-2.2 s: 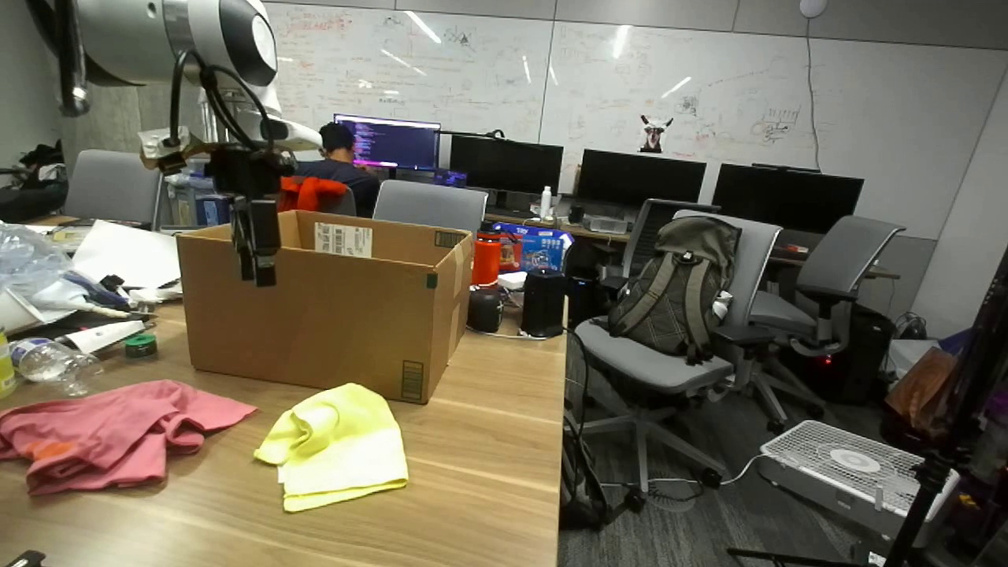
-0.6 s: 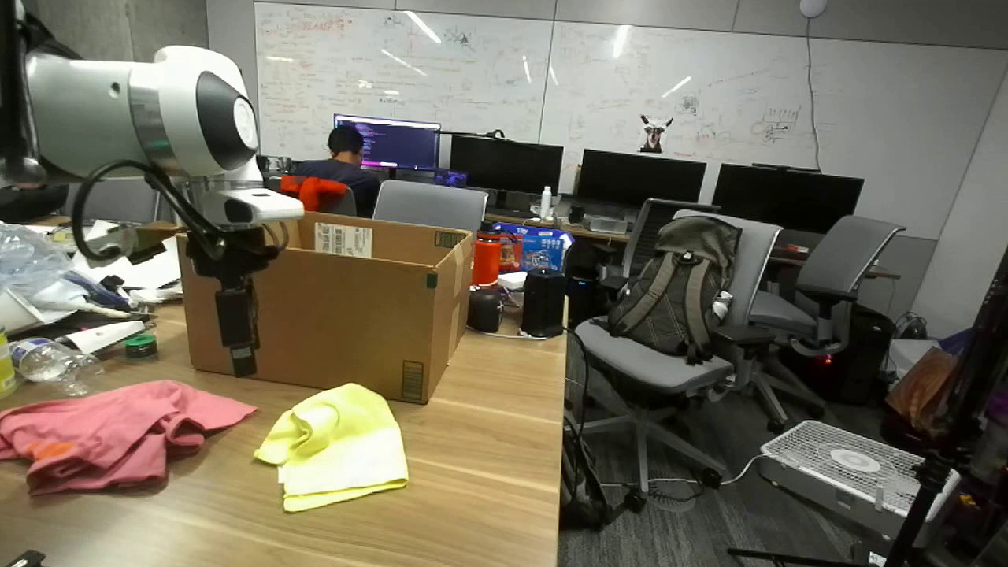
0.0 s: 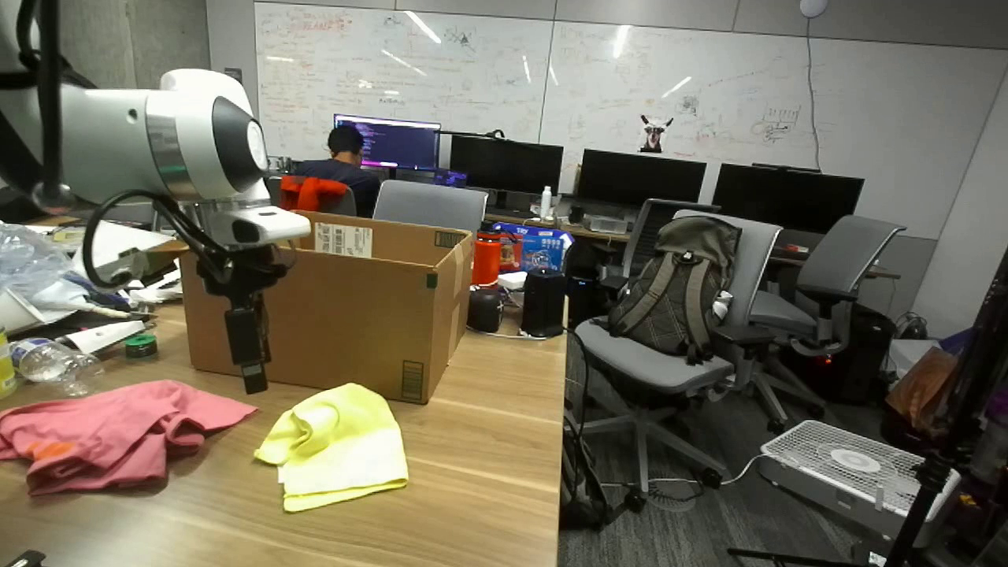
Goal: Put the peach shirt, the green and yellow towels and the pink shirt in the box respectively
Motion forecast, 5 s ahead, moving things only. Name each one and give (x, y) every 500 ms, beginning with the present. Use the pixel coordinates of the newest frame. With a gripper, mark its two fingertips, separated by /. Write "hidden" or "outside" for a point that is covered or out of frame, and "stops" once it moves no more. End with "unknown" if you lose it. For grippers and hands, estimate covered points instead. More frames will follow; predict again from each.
gripper: (258, 390)/(261, 364) (266, 405)/(268, 376) (288, 411)/(290, 381) (292, 426)/(291, 397) (304, 442)/(302, 413) (322, 444)/(321, 414) (321, 444)/(318, 413) (320, 448)/(316, 417) (320, 447)/(316, 416) (321, 441)/(319, 427) (318, 434)/(317, 430)

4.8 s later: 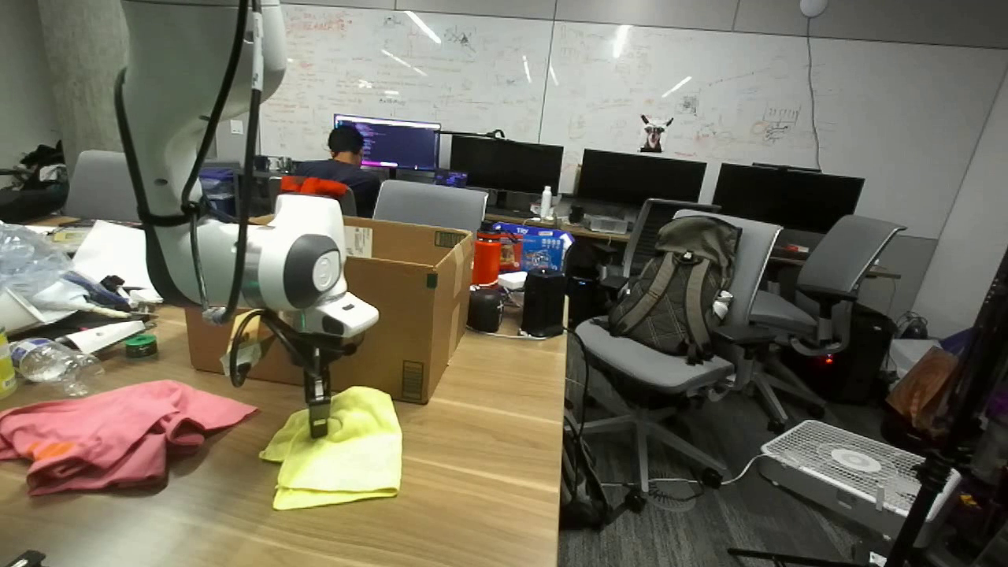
yellow towel: (335, 449) (329, 440) (324, 421) (318, 371) (311, 319) (313, 244) (307, 185) (294, 167) (304, 182) hidden hidden
gripper: (318, 436)/(318, 432) (316, 426)/(315, 422) (310, 390)/(309, 386) (306, 326)/(306, 324) (289, 284)/(289, 282) (294, 203)/(293, 203) (282, 148)/(281, 147) (271, 131)/(269, 131) (280, 152)/(278, 153) (311, 167)/(306, 168) (321, 161)/(304, 168)

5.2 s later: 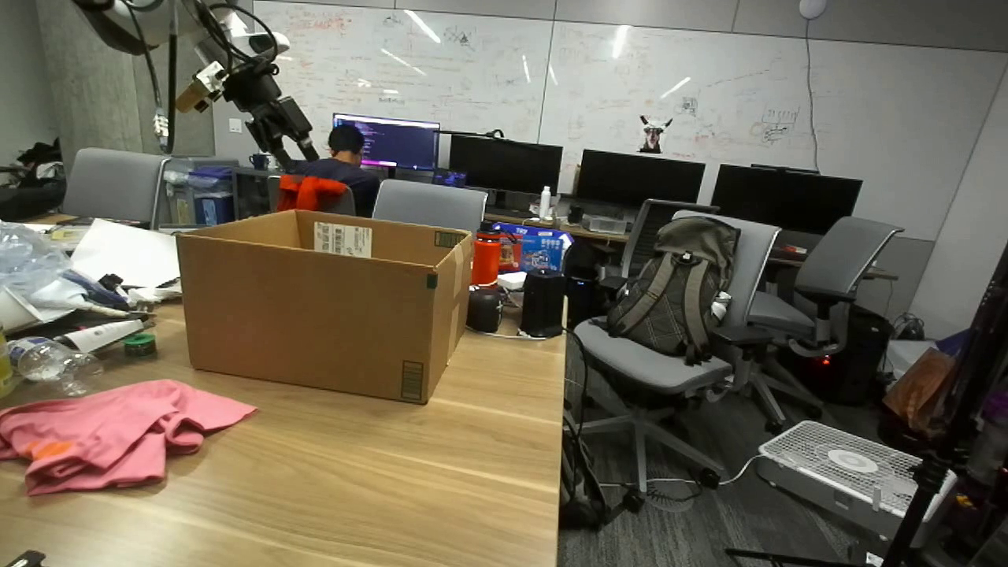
gripper: (316, 161)/(294, 170) (275, 169)/(251, 178) (230, 169)/(204, 179) (176, 204)/(149, 213) (151, 264)/(121, 267) (131, 312)/(95, 309) (89, 344)/(48, 335) (40, 372)/outside (22, 394)/outside (55, 414)/(10, 398) (91, 428)/(48, 411)

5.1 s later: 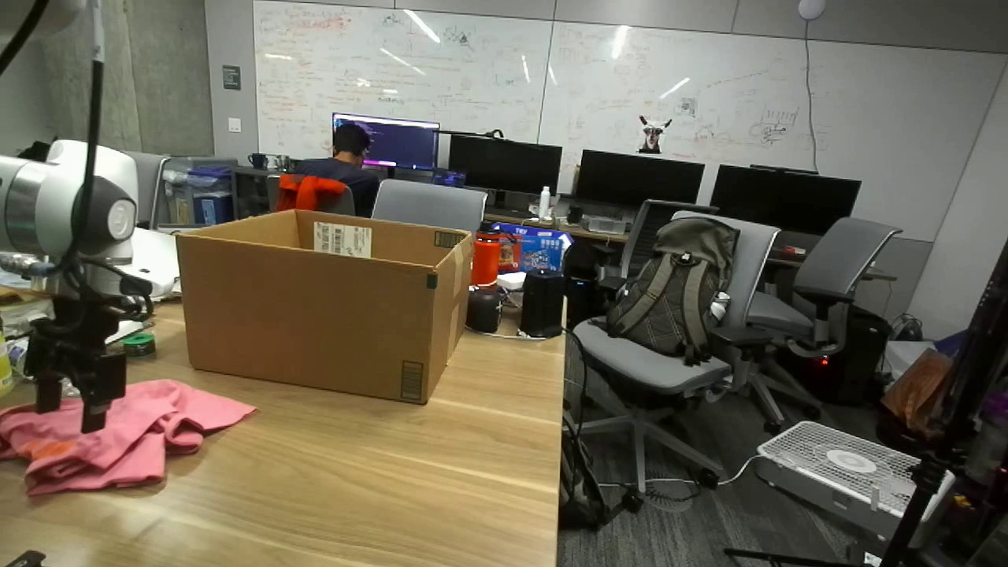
pink shirt: (112, 433) (112, 433) (112, 433) (112, 433) (112, 433) (112, 435) (115, 436) (133, 432) (183, 406) (229, 364) (266, 291)
gripper: (93, 429)/(50, 412) (97, 434)/(53, 415) (108, 451)/(63, 432) (115, 460)/(71, 441) (132, 466)/(89, 447) (134, 472)/(91, 455) (125, 465)/(106, 457) (137, 455)/(134, 453) (179, 398)/(176, 396) (210, 318)/(207, 317) (241, 239)/(238, 239)

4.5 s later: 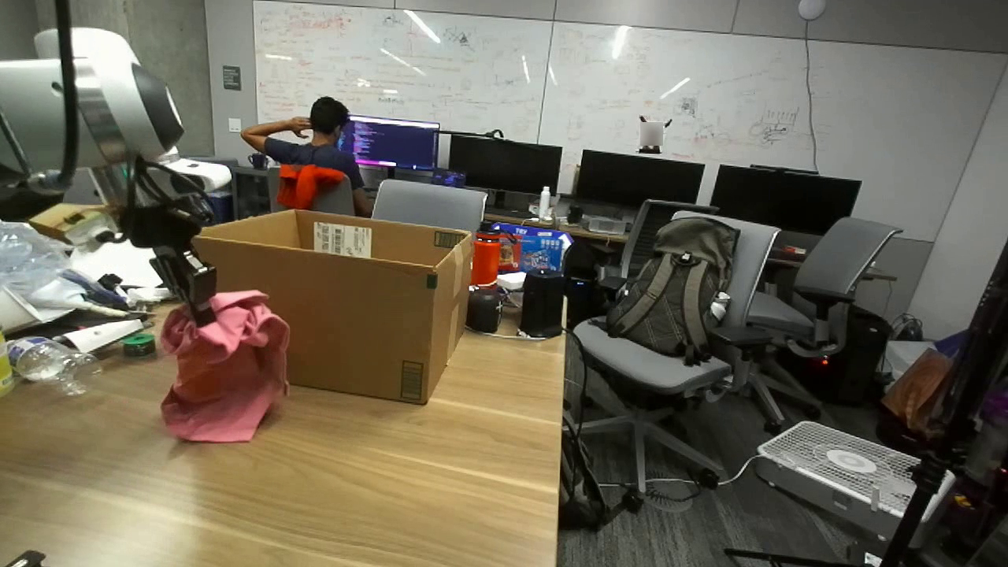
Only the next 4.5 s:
pink shirt: (227, 369) (264, 296) (268, 225) (269, 179) (283, 175) (303, 188) (317, 201) hidden hidden hidden
gripper: (207, 324)/(204, 323) (239, 244)/(237, 244) (250, 173)/(247, 173) (249, 123)/(246, 123) (265, 120)/(262, 121) (291, 140)/(289, 140) (310, 148)/(307, 149) (315, 150)/(295, 159) (277, 146)/(242, 155) (234, 120)/(199, 134)

